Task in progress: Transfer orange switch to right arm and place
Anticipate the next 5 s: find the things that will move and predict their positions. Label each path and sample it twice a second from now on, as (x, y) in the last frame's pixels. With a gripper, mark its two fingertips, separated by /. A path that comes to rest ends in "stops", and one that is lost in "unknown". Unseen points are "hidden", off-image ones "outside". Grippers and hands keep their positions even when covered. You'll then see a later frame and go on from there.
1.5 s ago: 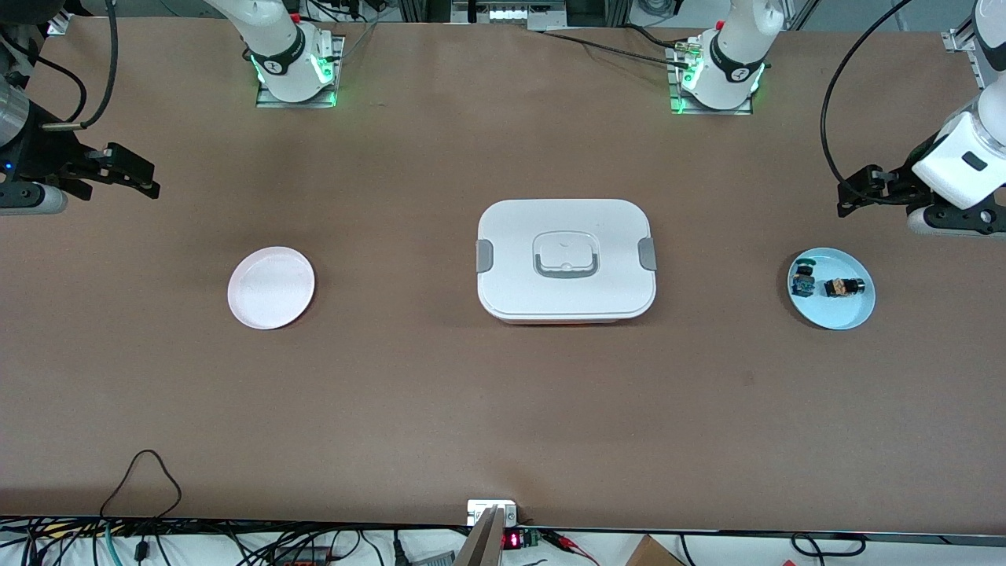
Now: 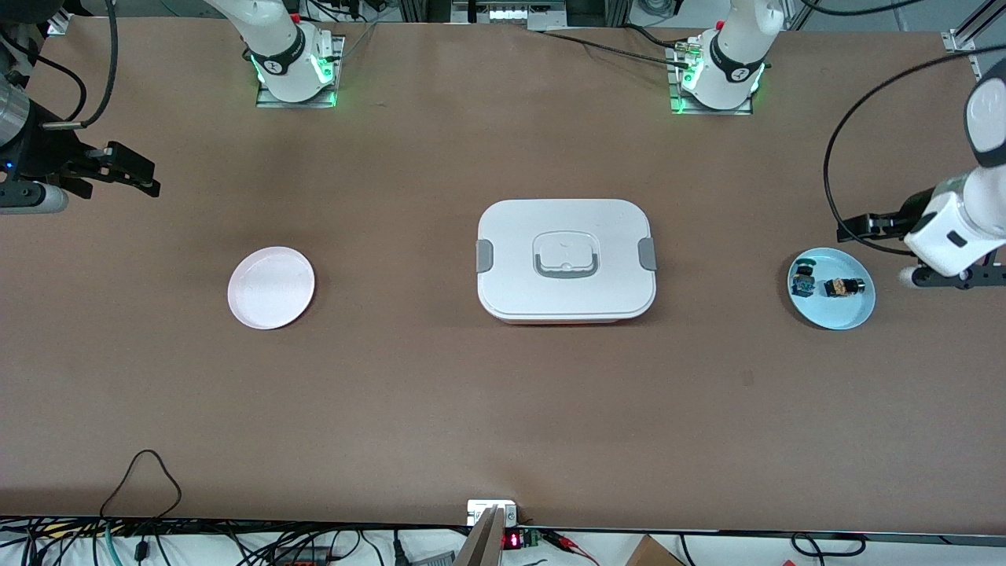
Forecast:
orange and black switch: (844, 288) (844, 288) (844, 288) (844, 288) (844, 288) (844, 288) (844, 287) (827, 275) (810, 263) (767, 261) (711, 264)
robot's left gripper: (840, 236)/(896, 235) (847, 273)/(897, 268) (838, 288)/(883, 285) (834, 294)/(877, 291) (828, 289)/(869, 286) (826, 287)/(856, 285) (834, 292)/(865, 291) (846, 276)/(879, 277) (815, 248)/(847, 253) (764, 245)/(780, 270) (706, 246)/(706, 281)
robot's right gripper: (92, 192)/(154, 191) (94, 192)/(156, 190) (94, 191)/(156, 190) (94, 191)/(156, 190) (94, 191)/(156, 190) (93, 191)/(155, 190) (94, 191)/(155, 190) (94, 191)/(155, 190) (94, 193)/(156, 192) (97, 197)/(158, 196) (133, 198)/(186, 193)

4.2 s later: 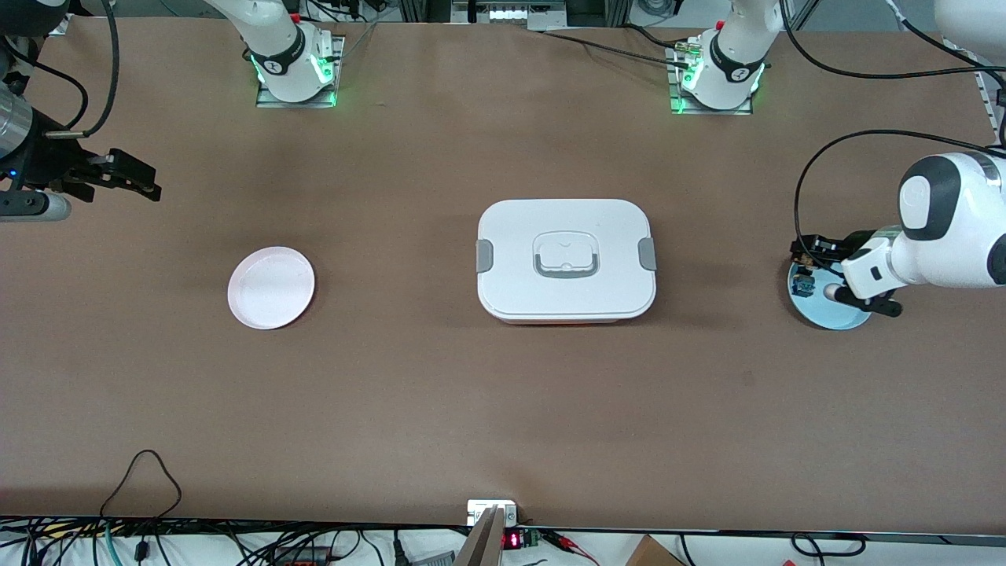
orange and black switch: (805, 259) (749, 262) (685, 263) (597, 257) (521, 242) (480, 230) (470, 227) stops
robot's left gripper: (795, 248)/(824, 256) (749, 245)/(759, 275) (685, 245)/(683, 282) (590, 236)/(584, 276) (494, 224)/(495, 267) (471, 214)/(472, 257) (461, 208)/(462, 252) (453, 205)/(454, 249) (450, 205)/(452, 248) (451, 206)/(453, 250) (457, 201)/(460, 258)
robot's right gripper: (94, 195)/(155, 194) (97, 197)/(158, 197) (157, 197)/(203, 189) (251, 194)/(276, 177) (351, 193)/(357, 174) (407, 209)/(402, 192) (444, 215)/(437, 196) (463, 217)/(458, 196) (469, 216)/(465, 197) stops

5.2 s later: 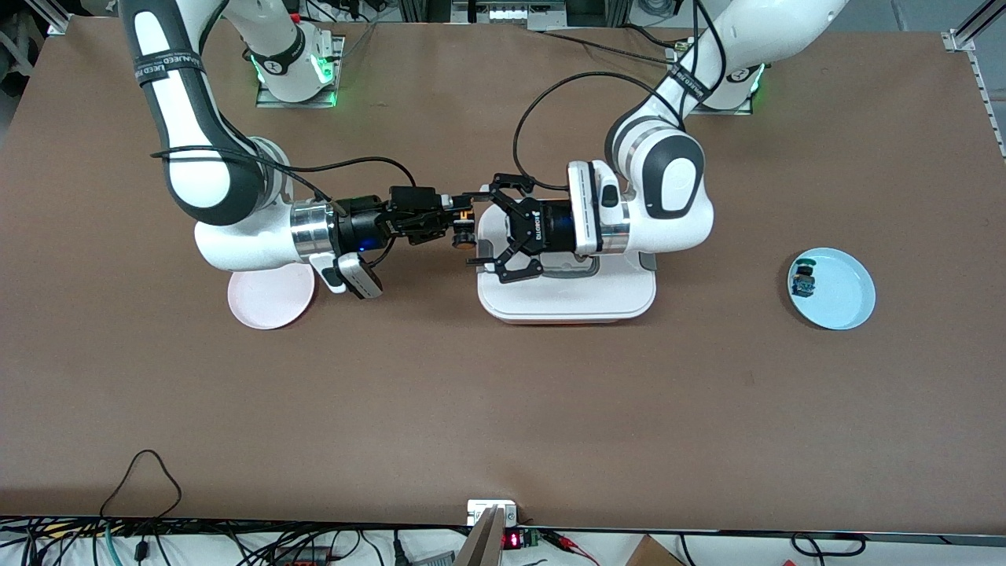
orange and black switch: (464, 225) (449, 235) (389, 264) (347, 276) (311, 283) (274, 291) (267, 288) (270, 281) stops
robot's left gripper: (461, 201)/(465, 260) (498, 193)/(499, 259) (548, 186)/(543, 247) (603, 175)/(601, 232) (666, 181)/(685, 228) (718, 177)/(761, 211) (789, 197)/(847, 214) (821, 219)/(885, 218) (832, 211)/(896, 212) stops
robot's right gripper: (474, 214)/(472, 202) (463, 224)/(461, 211) (399, 258)/(397, 248) (339, 259)/(347, 249) (269, 281)/(280, 265) (249, 299)/(256, 280) (255, 294)/(260, 276) (261, 288)/(265, 271) (259, 293)/(265, 266) (227, 309)/(238, 266) (180, 310)/(208, 263)

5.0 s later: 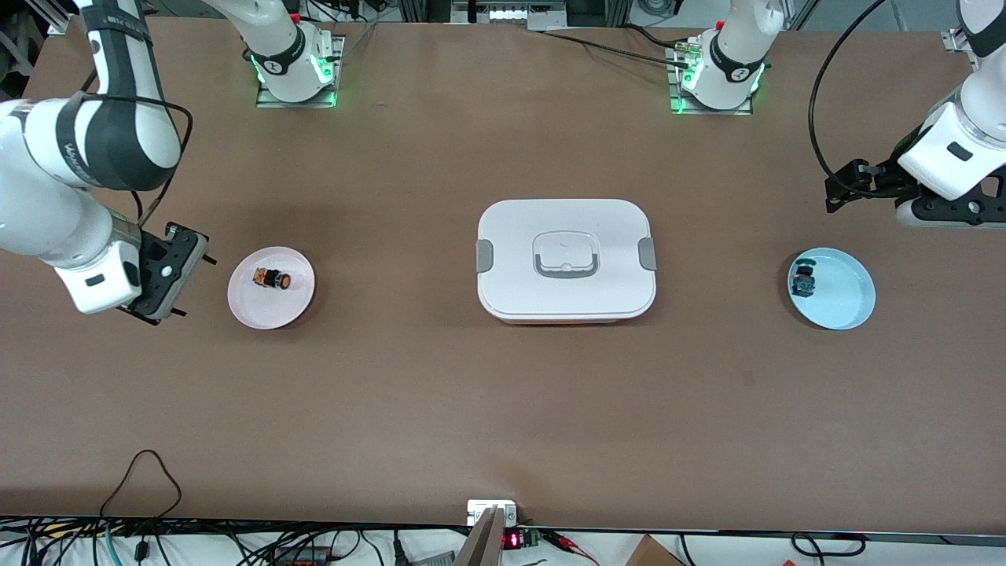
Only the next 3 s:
robot's right gripper: (180, 310)/(208, 263) (173, 267)/(221, 244) (144, 253)/(198, 241) (85, 237)/(142, 240) (64, 236)/(125, 239) (68, 220)/(129, 224) (57, 200)/(119, 202)

